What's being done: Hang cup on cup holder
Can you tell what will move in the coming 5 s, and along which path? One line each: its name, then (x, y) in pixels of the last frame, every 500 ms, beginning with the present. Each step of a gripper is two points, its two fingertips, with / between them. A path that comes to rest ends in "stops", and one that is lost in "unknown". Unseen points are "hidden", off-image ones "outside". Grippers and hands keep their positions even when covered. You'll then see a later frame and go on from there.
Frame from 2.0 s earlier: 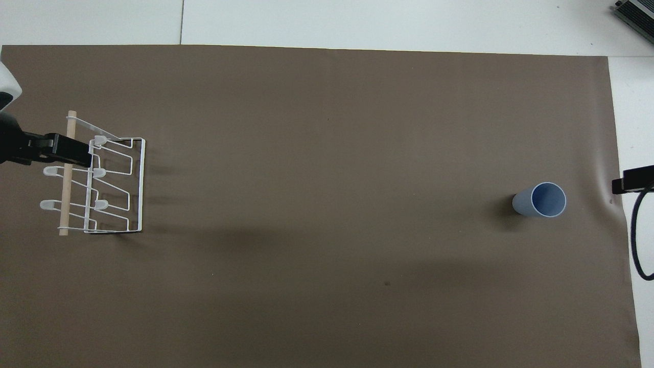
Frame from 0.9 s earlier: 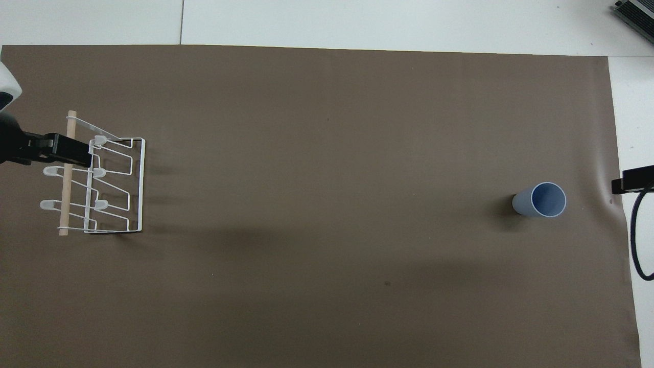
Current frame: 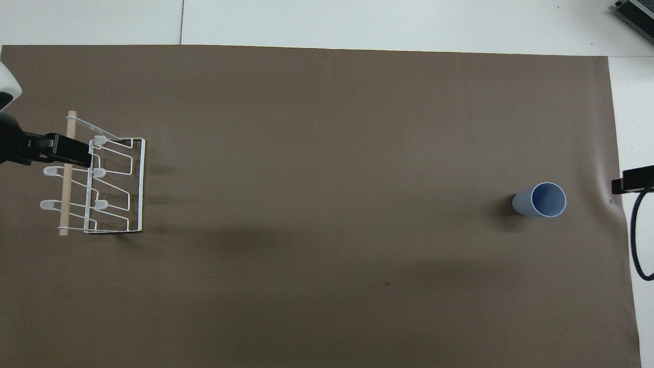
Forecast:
robot's right gripper: outside/(617, 187) outside/(617, 187) outside/(615, 188) outside/(611, 188) (652, 190)/(599, 190) (587, 197)/(542, 199) (548, 196)/(508, 199) (532, 195)/(496, 200) (528, 197)/(498, 203) (519, 200)/(512, 201) (519, 200)/(517, 200)

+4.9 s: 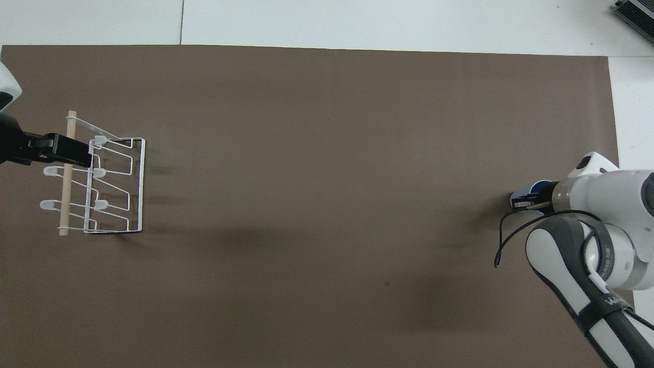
blue cup: (538, 198) (538, 196) (556, 182) (593, 169) (586, 166) (514, 149) (448, 155) (388, 163) (334, 172) (322, 177) (321, 177)
robot's left gripper: (84, 160)/(28, 158) (84, 160)/(28, 158) (90, 160)/(34, 158) (111, 160)/(58, 166) (146, 133)/(114, 174) (181, 117)/(164, 172) (232, 128)/(222, 187) (279, 137)/(275, 196) (299, 135)/(299, 194) (302, 138)/(303, 196) (303, 146)/(304, 189)
robot's right gripper: (519, 200)/(517, 200) (520, 198)/(518, 199) (540, 186)/(538, 186) (575, 175)/(572, 176) (567, 171)/(564, 172) (496, 152)/(494, 153) (440, 156)/(438, 157) (375, 159)/(373, 159) (319, 168)/(316, 168) (308, 173)/(306, 172) (309, 171)/(307, 170)

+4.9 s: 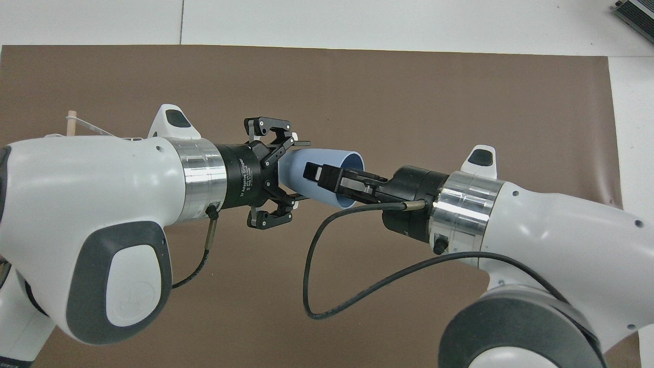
blue cup: (321, 177) (320, 177) (303, 168) (256, 157) (185, 150) (112, 129) (88, 111) (86, 108) (86, 113) (89, 120) (95, 126)
robot's left gripper: (302, 142)/(303, 192) (303, 147)/(304, 189) (293, 144)/(295, 185) (239, 126)/(240, 166) (174, 119)/(164, 154) (88, 91)/(62, 119) (78, 66)/(46, 87) (75, 69)/(45, 89) (74, 74)/(44, 93) (81, 84)/(51, 103) (84, 91)/(55, 110)
robot's right gripper: (308, 172)/(306, 172) (310, 173)/(305, 171) (329, 181)/(295, 168) (344, 175)/(302, 178) (414, 176)/(371, 200) (524, 174)/(477, 198) (603, 178)/(547, 190) (619, 176)/(563, 184) (615, 156)/(560, 165) (619, 155)/(565, 162) (607, 159)/(555, 162)

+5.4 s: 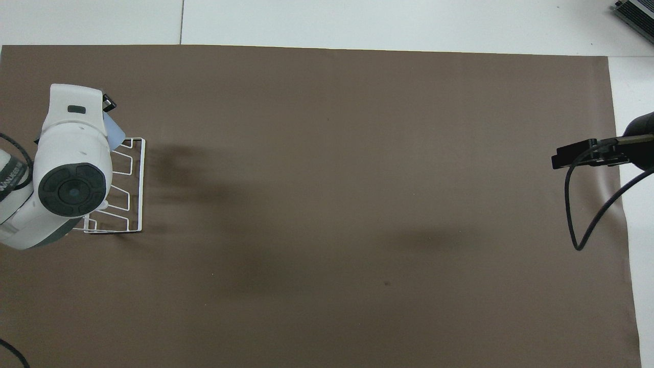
blue cup: (99, 131) (110, 143) (115, 148) stops
robot's left gripper: (88, 96)/(60, 115) (88, 90)/(50, 117) (100, 87)/(65, 115) (136, 69)/(106, 102) (134, 62)/(104, 102) (115, 92)/(68, 123) (72, 138)/(14, 148) (57, 171)/outside (58, 164)/outside (57, 164)/outside (64, 164)/(6, 165)
robot's right gripper: (607, 159)/(556, 162) (625, 161)/(572, 162) (642, 162)/(587, 163) stops

